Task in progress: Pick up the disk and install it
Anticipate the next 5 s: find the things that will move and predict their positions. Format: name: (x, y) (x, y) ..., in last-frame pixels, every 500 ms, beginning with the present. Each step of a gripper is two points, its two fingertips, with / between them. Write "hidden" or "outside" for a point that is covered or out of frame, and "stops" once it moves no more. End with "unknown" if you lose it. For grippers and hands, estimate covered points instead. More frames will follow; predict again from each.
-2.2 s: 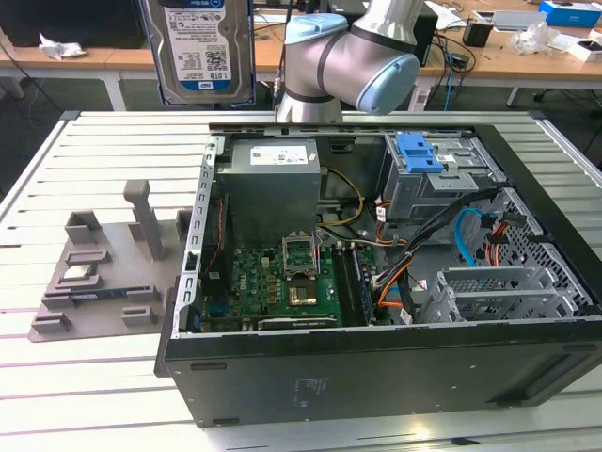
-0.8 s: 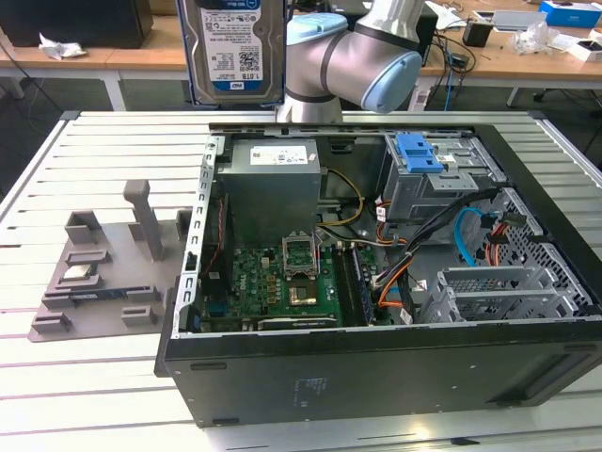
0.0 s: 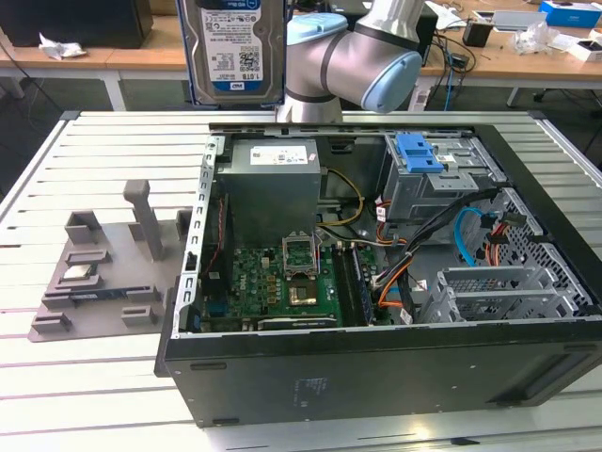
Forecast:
hard disk in blue caddy: (233, 39) (233, 42) (232, 45) (232, 49) (232, 52) (231, 56) (230, 63) (230, 67) (229, 70) stops
gripper: outside/(217, 8) outside/(217, 9) (217, 2)/(216, 12) (216, 4)/(215, 15) (216, 6)/(215, 17) (214, 19)/(214, 30) (214, 25)/(213, 38) (213, 28)/(212, 41) (213, 32)/(212, 45) (212, 35)/(211, 48) (212, 37)/(211, 50)

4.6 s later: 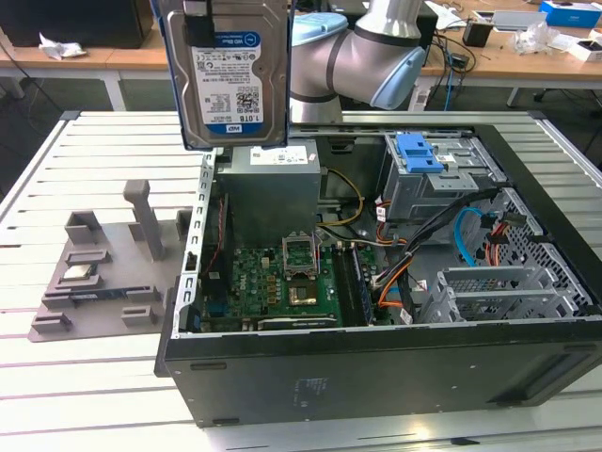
hard disk in blue caddy: (229, 73) (229, 74) (229, 76) (228, 79) (228, 81) (227, 84) (227, 88) (226, 91) (226, 94) (225, 98) (225, 103)
gripper: (212, 35)/(211, 48) (212, 37)/(211, 51) (212, 40)/(211, 53) (211, 42)/(210, 56) (211, 46)/(210, 60) (211, 49)/(209, 64) (210, 53)/(209, 68) (210, 57)/(208, 73) (209, 61)/(208, 77) (209, 65)/(207, 82) (208, 71)/(207, 88)

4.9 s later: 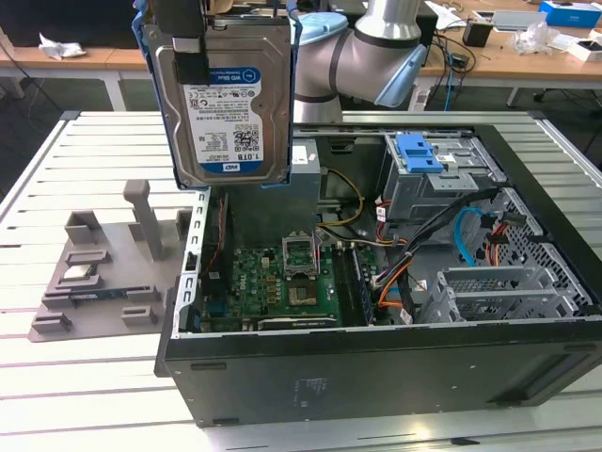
hard disk in blue caddy: (225, 102) (224, 106) (224, 110) (223, 114) (222, 119) (222, 124) (221, 129) (220, 134) (220, 139) (219, 144) (219, 147)
gripper: (208, 69)/(207, 86) (208, 75)/(206, 93) (207, 79)/(206, 97) (207, 83)/(205, 101) (206, 86)/(205, 105) (206, 92)/(204, 112) (205, 97)/(203, 117) (204, 102)/(202, 123) (203, 108)/(201, 130) (203, 113)/(201, 135) (202, 117)/(200, 140)

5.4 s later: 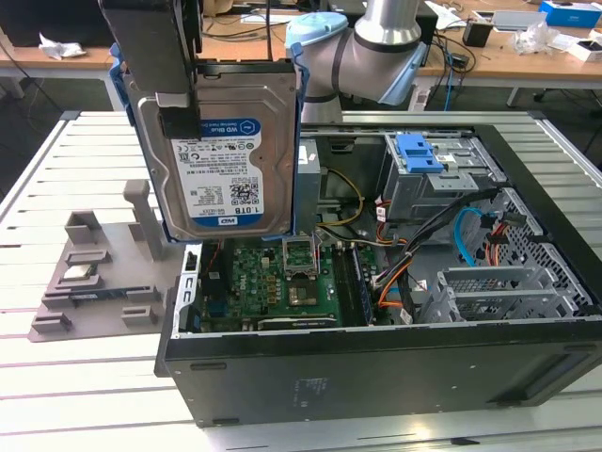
hard disk in blue caddy: (218, 149) (218, 148) (218, 148) (218, 147) (221, 152) (228, 154) (239, 155) (245, 156) (249, 157) (254, 157) (257, 158)
gripper: (202, 118)/(200, 141) (202, 118)/(200, 141) (202, 116)/(200, 139) (202, 116)/(200, 140) (203, 120)/(201, 144) (213, 124)/(212, 148) (223, 125)/(222, 149) (228, 125)/(228, 149) (233, 126)/(233, 150) (237, 126)/(237, 150) (240, 127)/(241, 151)

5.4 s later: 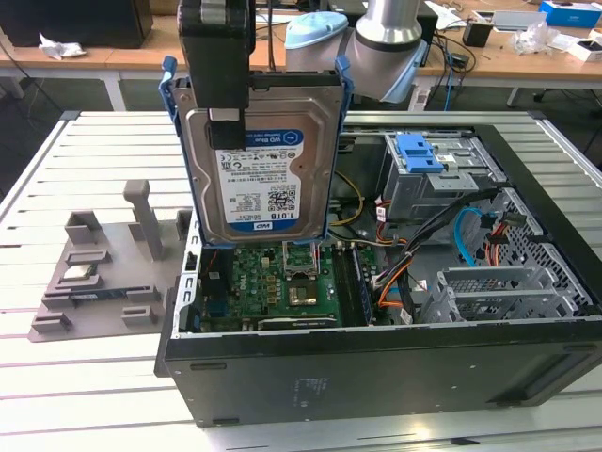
hard disk in blue caddy: (261, 158) (266, 159) (271, 160) (276, 160) (282, 161) (289, 161) (295, 162) (303, 163) (312, 163) (319, 165) (327, 167)
gripper: (243, 127)/(244, 151) (249, 128)/(250, 152) (253, 129)/(254, 152) (258, 129)/(260, 153) (264, 130)/(266, 154) (270, 130)/(273, 154) (277, 131)/(280, 155) (285, 132)/(288, 156) (294, 133)/(298, 156) (300, 133)/(305, 157) (309, 136)/(314, 159)

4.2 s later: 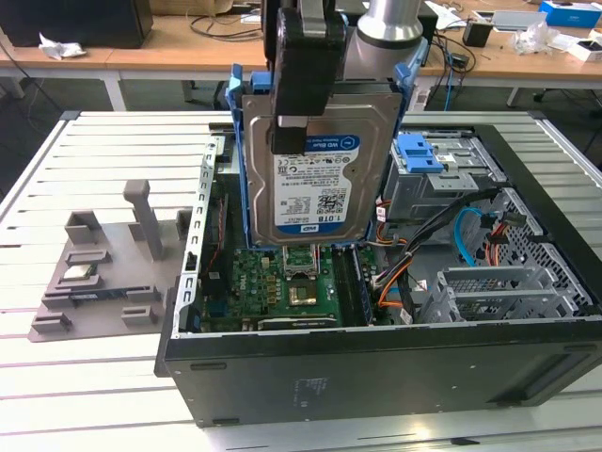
hard disk in blue caddy: (315, 164) (322, 166) (330, 167) (337, 169) (346, 171) (355, 173) (364, 176) (372, 177) (382, 177) (394, 178) (406, 178)
gripper: (296, 133)/(301, 157) (303, 134)/(308, 158) (312, 137)/(317, 160) (317, 139)/(323, 162) (322, 142)/(328, 166) (330, 146)/(336, 170) (343, 147)/(350, 171) (353, 147)/(360, 171) (362, 148)/(370, 171) (376, 148)/(385, 171) (386, 149)/(395, 172)

